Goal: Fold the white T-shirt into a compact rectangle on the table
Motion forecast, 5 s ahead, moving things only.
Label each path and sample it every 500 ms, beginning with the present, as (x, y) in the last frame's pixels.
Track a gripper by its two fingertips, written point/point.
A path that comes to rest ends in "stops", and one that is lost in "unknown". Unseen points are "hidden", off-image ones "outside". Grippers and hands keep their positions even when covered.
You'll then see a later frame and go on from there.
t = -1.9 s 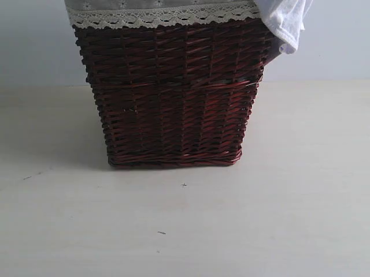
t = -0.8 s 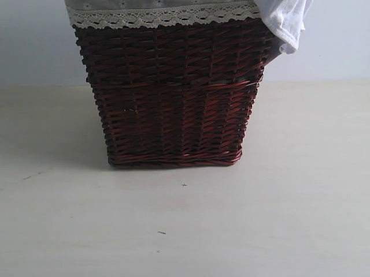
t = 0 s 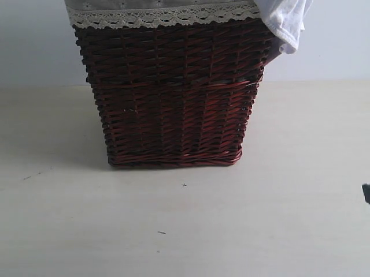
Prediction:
white T-shirt with red lettering: (282, 17) (282, 17) (282, 17) (283, 17) (289, 16) (304, 13) hidden hidden hidden hidden hidden
dark red wicker basket: (173, 80) (173, 80) (173, 80) (173, 80) (178, 78) (181, 78) (181, 79) (179, 81) (180, 80) stops

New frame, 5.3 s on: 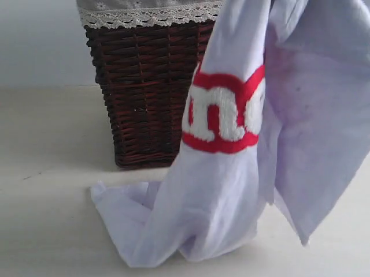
white T-shirt with red lettering: (249, 138) (217, 146) (185, 153) (118, 152) (51, 151) (53, 157) (101, 168) (149, 180) (183, 194) (205, 214) (229, 217)
robot's right gripper: outside (239, 50)/(240, 47) outside outside outside outside (84, 6)/(85, 2) (257, 93)/(257, 90) (360, 130)/(360, 126) outside outside

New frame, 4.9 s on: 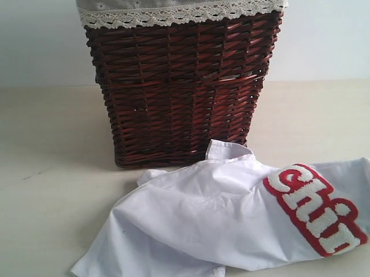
white T-shirt with red lettering: (228, 216) (230, 217) (230, 217) (230, 217) (227, 216) (219, 209) (220, 207) stops
robot's right gripper: outside (359, 92)/outside (361, 198)/outside outside outside (318, 158)/(319, 158) outside outside (367, 217)/(369, 205) outside (359, 234)/(364, 208)

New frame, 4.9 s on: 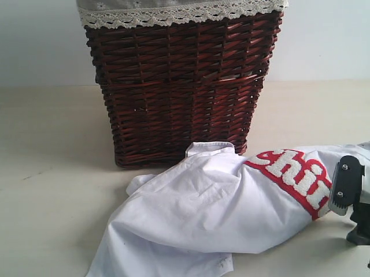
white T-shirt with red lettering: (220, 207) (220, 205) (213, 205) (211, 205) (219, 210) (226, 219) (238, 216) (249, 210) stops
robot's right gripper: (362, 245)/(364, 223) (352, 202)/(362, 179) (343, 190)/(344, 189) (313, 154)/(314, 152) (335, 187)/(335, 185) outside outside outside outside outside outside

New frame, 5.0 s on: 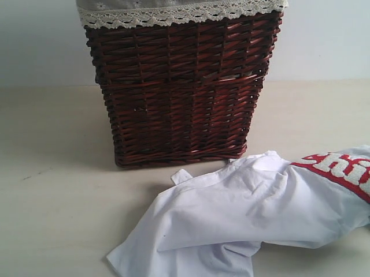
white T-shirt with red lettering: (251, 211) (253, 211) (252, 220) (259, 220) (269, 217) (278, 214) stops
robot's left gripper: outside outside outside outside outside outside outside outside outside (5, 214)/(5, 215) outside

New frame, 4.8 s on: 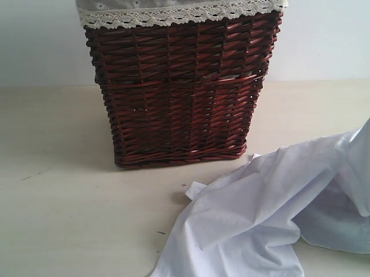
white T-shirt with red lettering: (280, 212) (280, 212) (280, 212) (280, 212) (280, 212) (280, 212) (280, 212) (257, 206) (251, 205) stops
robot's left gripper: outside (20, 107)/(20, 107) (169, 242)/(169, 243) (215, 268)/outside (236, 275)/(237, 276) (222, 267)/(223, 268) (208, 263)/(209, 264) (146, 225)/(146, 225) (166, 205)/(166, 205) outside (201, 249)/(202, 249)

